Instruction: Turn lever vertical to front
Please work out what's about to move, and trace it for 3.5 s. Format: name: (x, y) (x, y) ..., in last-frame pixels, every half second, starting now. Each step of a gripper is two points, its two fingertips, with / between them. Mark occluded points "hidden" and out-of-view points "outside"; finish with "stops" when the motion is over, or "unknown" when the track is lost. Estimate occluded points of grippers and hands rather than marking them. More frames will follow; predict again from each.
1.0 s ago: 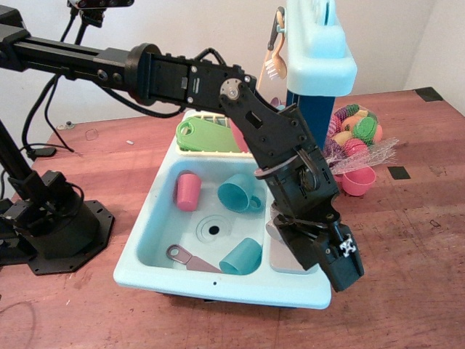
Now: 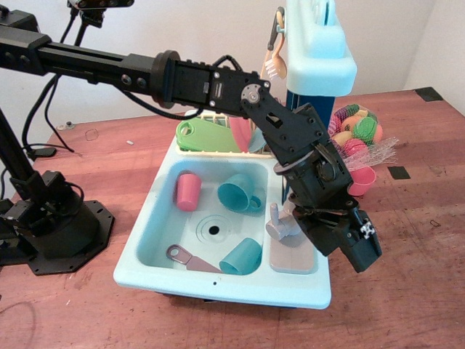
grey faucet lever: (275, 217) hidden hidden hidden hidden (261, 218) stops
black robot gripper: (328, 242)/(321, 225) (309, 237)/(305, 221) (275, 232)/(273, 216) (282, 234)/(279, 218) (262, 222)/(261, 207) (218, 205)/(219, 192) (199, 211)/(201, 197) (199, 211)/(201, 197)

